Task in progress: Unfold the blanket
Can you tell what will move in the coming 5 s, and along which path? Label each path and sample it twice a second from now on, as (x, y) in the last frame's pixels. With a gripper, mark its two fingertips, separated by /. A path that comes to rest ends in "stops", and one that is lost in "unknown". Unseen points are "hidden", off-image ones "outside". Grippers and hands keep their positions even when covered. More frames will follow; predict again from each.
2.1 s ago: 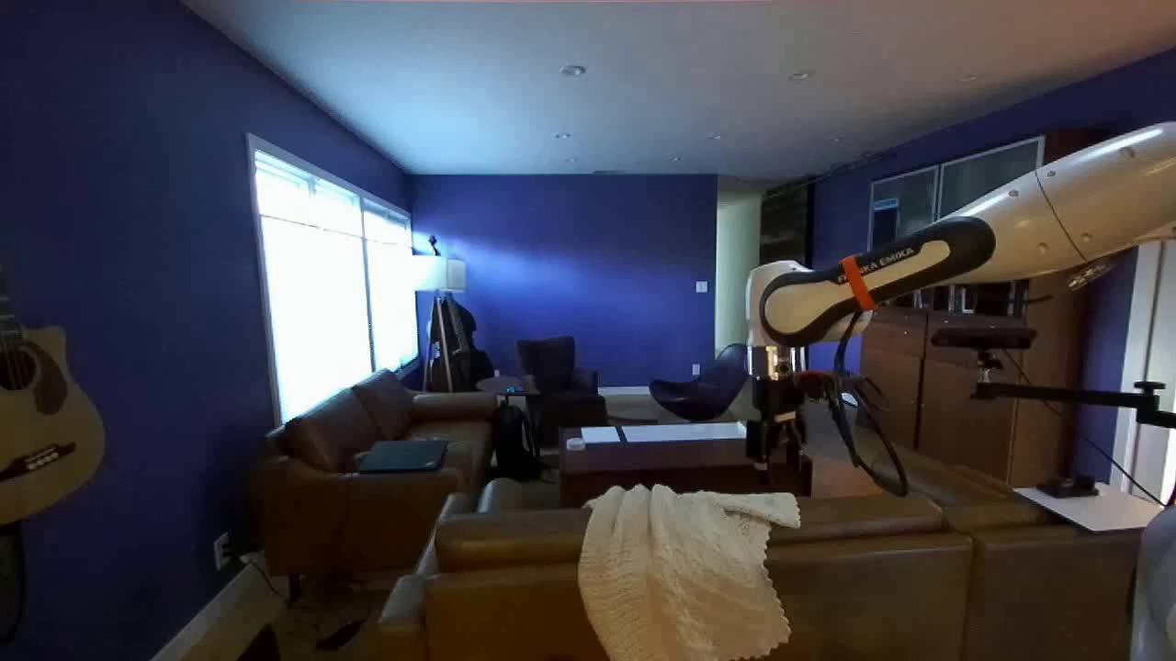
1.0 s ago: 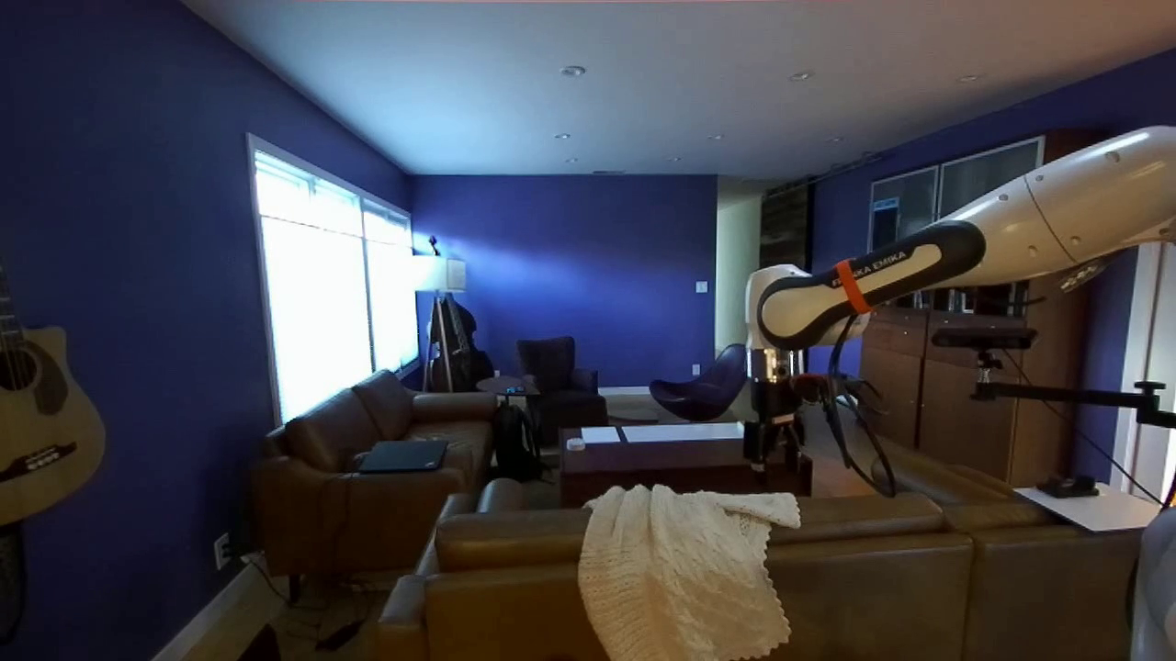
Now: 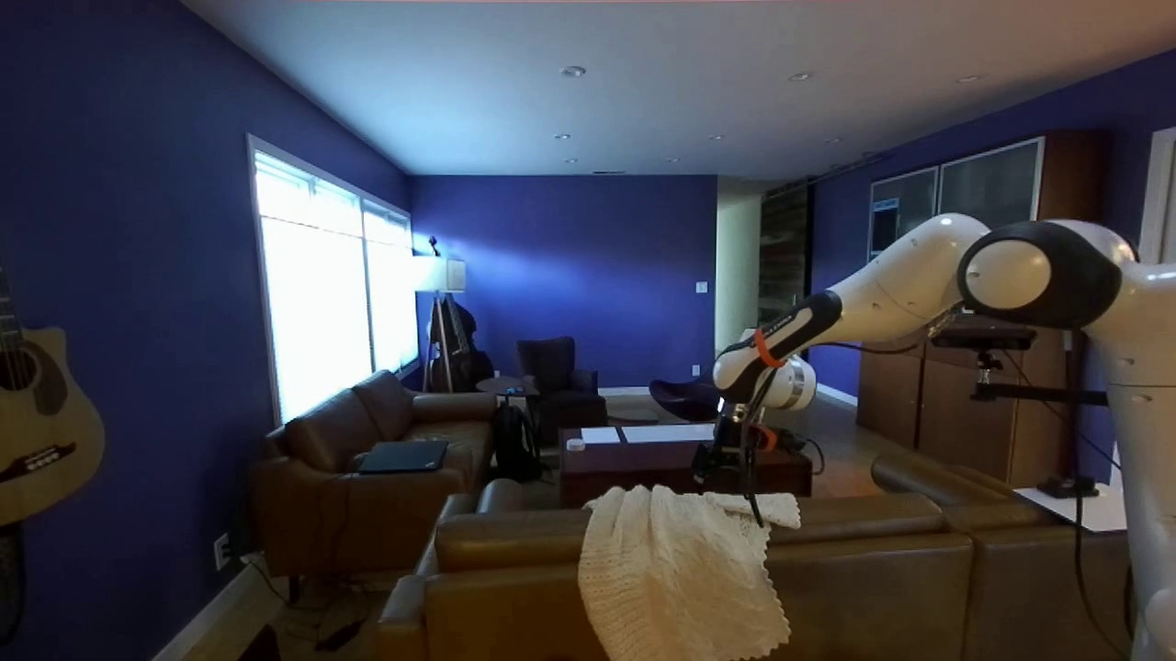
gripper: (731, 491)/(701, 492) (715, 498)/(686, 501) (714, 496)/(684, 499) (710, 505)/(680, 508) (722, 515)/(694, 520) (726, 516)/(698, 523) (734, 518)/(706, 526) (729, 522)/(701, 528) (718, 522)/(698, 523) (715, 524)/(711, 524) (708, 511)/(707, 511)

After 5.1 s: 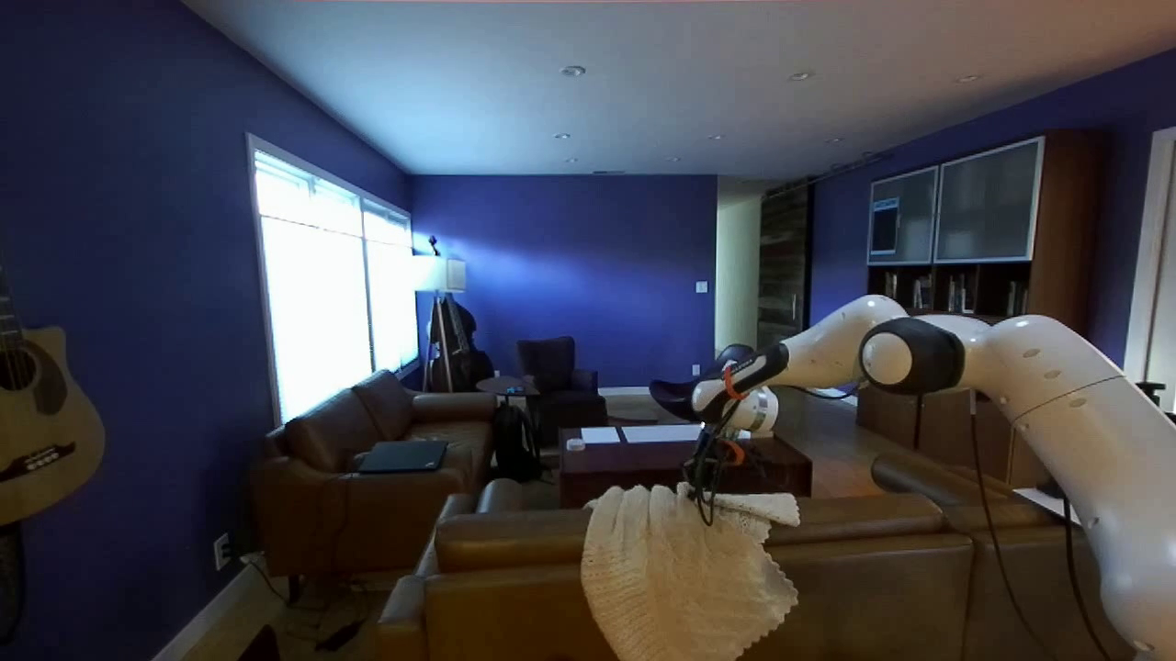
white knitted blanket: (682, 567) (672, 558) (671, 556) (670, 556) (664, 555) (659, 553) (651, 555) (644, 557) (638, 559) (627, 562) (618, 565)
gripper: (694, 498)/(692, 498) (631, 452)/(629, 452) (627, 450)/(626, 450) (627, 450)/(626, 450) (604, 442)/(602, 442) (561, 444)/(560, 445) (526, 457)/(525, 458) (516, 464)/(515, 464) (496, 470)/(495, 470) (444, 486)/(442, 487) (443, 486)/(432, 496)

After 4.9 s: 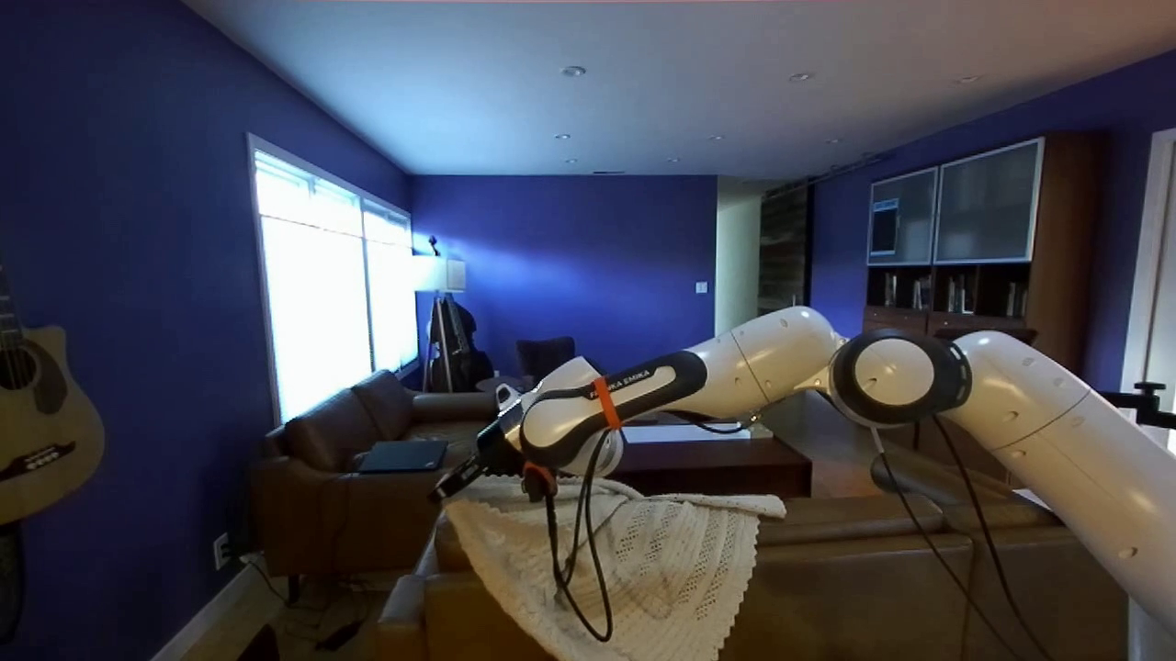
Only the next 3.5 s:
white knitted blanket: (617, 566) (622, 562) (632, 566) (643, 567) stops
gripper: (442, 489)/(433, 498) (458, 466)/(438, 476) (492, 510)/(467, 514) (536, 538)/(502, 549) (584, 516)/(548, 533) (636, 496)/(599, 507) (671, 465)/(634, 471) (685, 460)/(648, 465)

